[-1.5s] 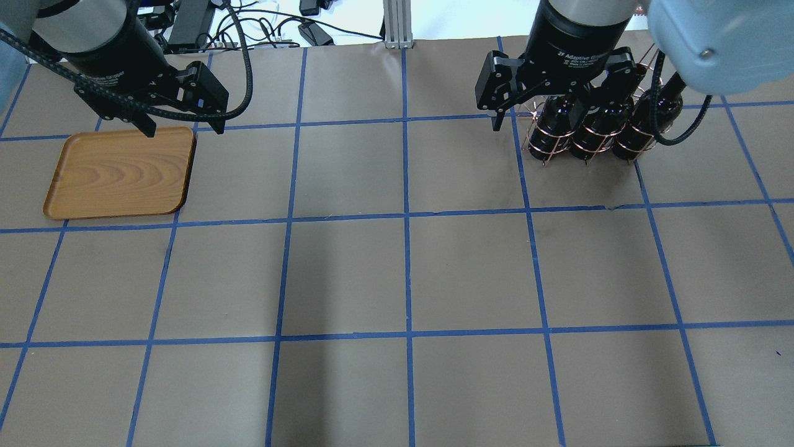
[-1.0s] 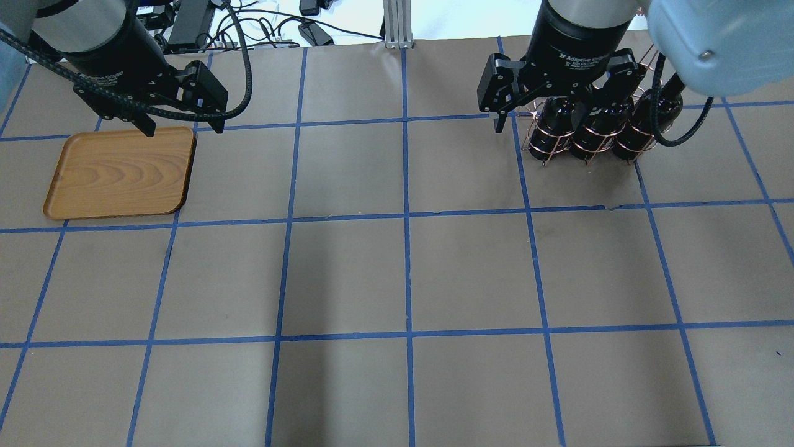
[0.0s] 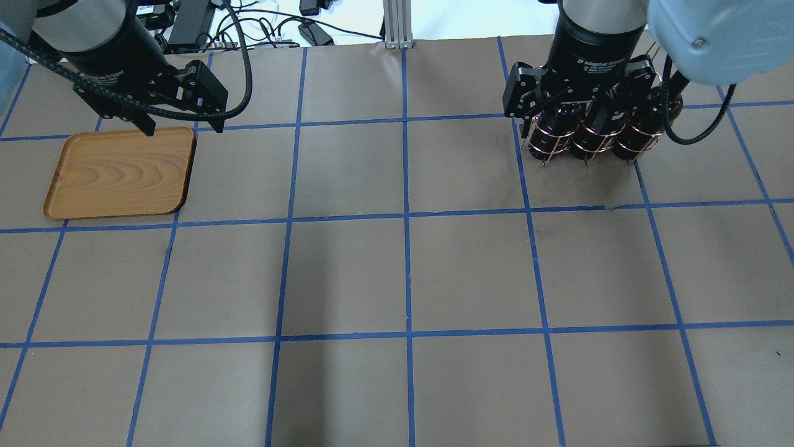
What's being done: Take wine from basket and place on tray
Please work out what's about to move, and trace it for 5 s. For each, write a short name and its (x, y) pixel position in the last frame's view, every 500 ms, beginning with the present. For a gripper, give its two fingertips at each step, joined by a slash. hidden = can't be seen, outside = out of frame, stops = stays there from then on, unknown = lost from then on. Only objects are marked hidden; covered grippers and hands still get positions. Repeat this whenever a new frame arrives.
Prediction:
dark wine bottle: (605, 115) (605, 115) (605, 115) (605, 115) (605, 115) (607, 114) (615, 101) (631, 90) (623, 109) (530, 162) (437, 215)
robot's left gripper: (155, 130)/(219, 126) (155, 130)/(219, 127) (156, 131)/(220, 127) (155, 131)/(219, 127) (155, 130)/(219, 127) (155, 130)/(219, 126) (155, 130)/(219, 126) (155, 129)/(218, 126) (155, 129)/(218, 125) (147, 128)/(211, 124) (115, 128)/(178, 121)
robot's right gripper: (526, 131)/(596, 129) (577, 86)/(639, 84) (613, 62)/(668, 60) (610, 71)/(656, 69) (610, 83)/(652, 81) (619, 83)/(642, 82) (630, 66)/(650, 65) (660, 29)/(683, 28) (664, 64)/(691, 65) (549, 150)/(573, 152) (433, 185)/(454, 190)

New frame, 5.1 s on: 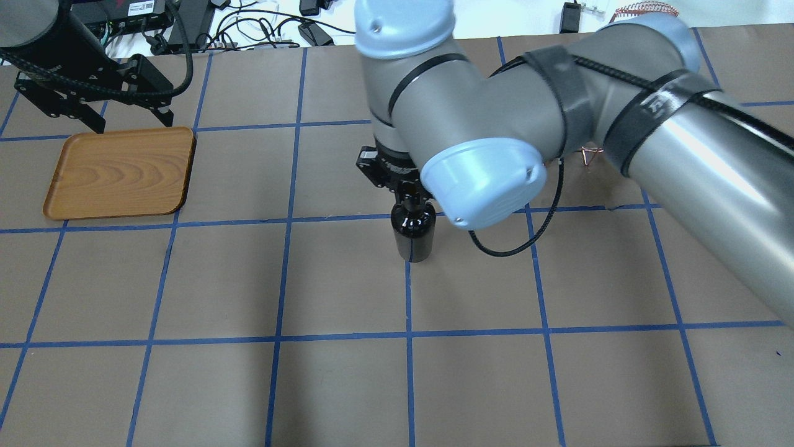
dark wine bottle: (413, 228) (403, 236) (393, 243) stops
robot's left gripper: (105, 127)/(169, 120) (79, 126)/(143, 118) (79, 127)/(142, 119) (90, 135)/(152, 127) (97, 142)/(158, 133) (134, 131)/(194, 126) (231, 137)/(294, 137) (300, 171)/(363, 170) (331, 196)/(390, 198) (351, 205)/(408, 210) (358, 208)/(408, 212)
robot's right gripper: (409, 194)/(429, 199) (379, 213)/(399, 219) (375, 218)/(395, 224) (361, 209)/(402, 221) (378, 178)/(438, 188) (475, 134)/(542, 136) (522, 114)/(593, 116) (518, 120)/(590, 123) (524, 127)/(597, 130) (528, 135)/(602, 136) (529, 136)/(603, 137)

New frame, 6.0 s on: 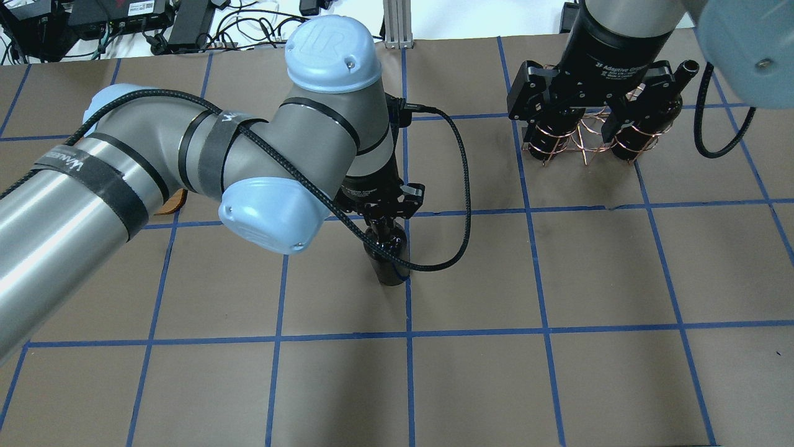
dark wine bottle: (388, 247) (376, 233) (301, 187) (194, 147) (131, 130) (98, 131) (97, 137) (98, 140) stops
robot's left gripper: (371, 219)/(390, 221) (347, 188)/(367, 191) (252, 133)/(271, 135) (130, 97)/(148, 99) (60, 88)/(77, 90) (47, 93)/(63, 96) (48, 100)/(64, 102) (49, 102)/(65, 104) (50, 104)/(66, 106) (35, 98)/(70, 102) (17, 88)/(67, 94)

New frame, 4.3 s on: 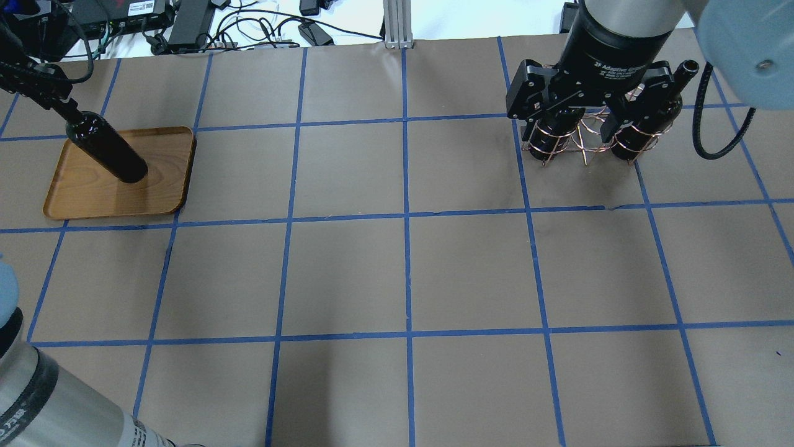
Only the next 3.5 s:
robot's left gripper: (48, 103)/(68, 105) (16, 90)/(64, 95) (50, 84)/(105, 90) (127, 96)/(190, 94) (151, 115)/(216, 112) (145, 137)/(213, 135) stops
robot's right gripper: (528, 134)/(602, 136) (528, 134)/(602, 136) (528, 134)/(602, 136) (527, 131)/(600, 133) (525, 119)/(599, 121) (530, 114)/(603, 117) (559, 95)/(634, 100) (559, 100)/(635, 103)

